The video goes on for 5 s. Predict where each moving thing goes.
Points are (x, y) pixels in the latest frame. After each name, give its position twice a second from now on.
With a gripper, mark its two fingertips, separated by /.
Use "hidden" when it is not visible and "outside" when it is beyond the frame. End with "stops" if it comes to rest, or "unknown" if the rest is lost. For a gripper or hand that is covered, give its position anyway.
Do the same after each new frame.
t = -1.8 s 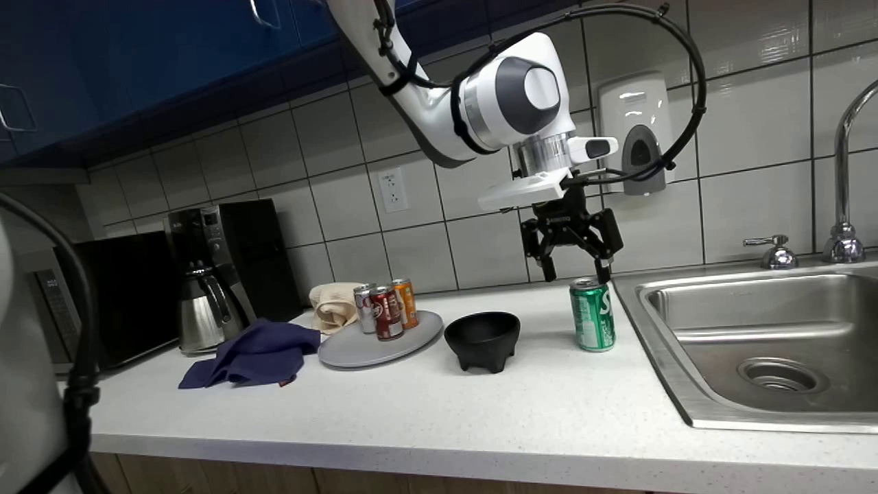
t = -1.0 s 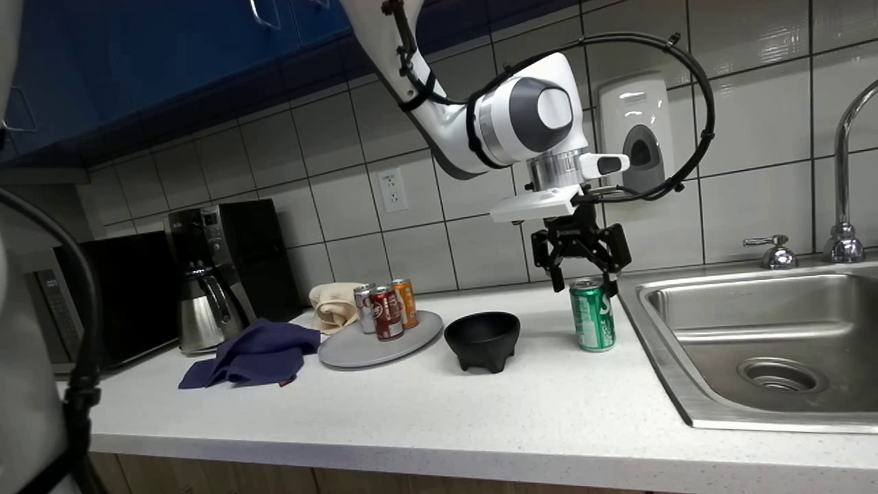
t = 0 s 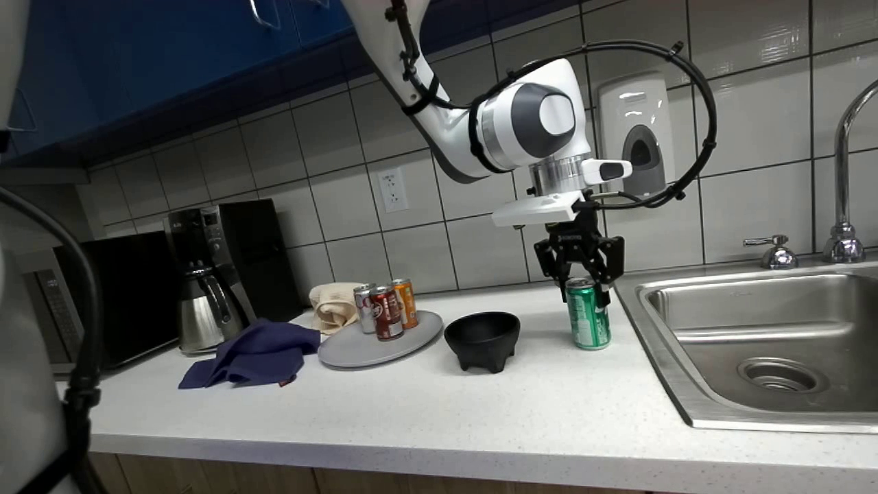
green soda can: (589, 313) (572, 291) (544, 279) (515, 271) (489, 269) (467, 273) (452, 278) (436, 287) (428, 297) (423, 299) (410, 303)
gripper: (605, 306)/(571, 303) (588, 284)/(556, 283) (558, 270)/(528, 271) (529, 260)/(501, 262) (503, 262)/(477, 264) (479, 264)/(455, 266) (464, 270)/(442, 270) (445, 277)/(423, 277) (439, 290)/(418, 288) (432, 289)/(412, 287) (418, 295)/(398, 294)

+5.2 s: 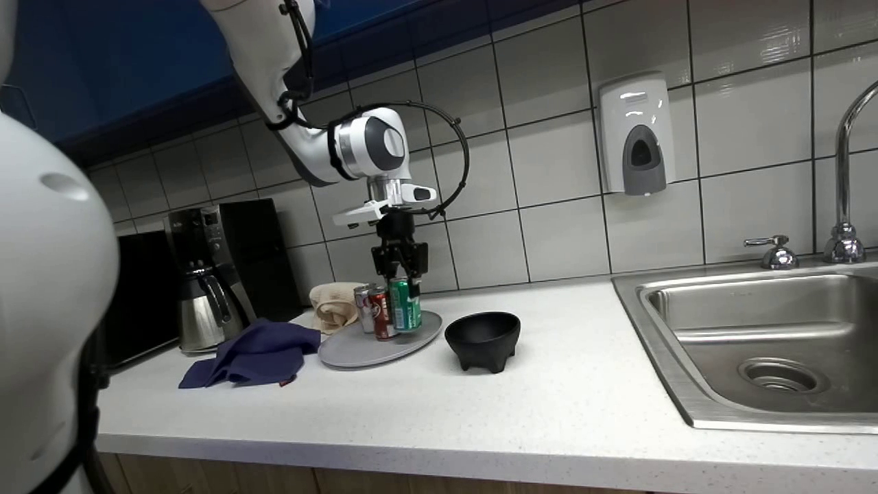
gripper: (415, 296)/(395, 295) (417, 302)/(396, 302) (417, 300)/(396, 301) (425, 303)/(403, 304) (429, 301)/(404, 302) (441, 294)/(410, 295) (448, 287)/(417, 289) (455, 265)/(423, 270) (447, 257)/(415, 263) (437, 259)/(405, 266) (441, 255)/(405, 261)

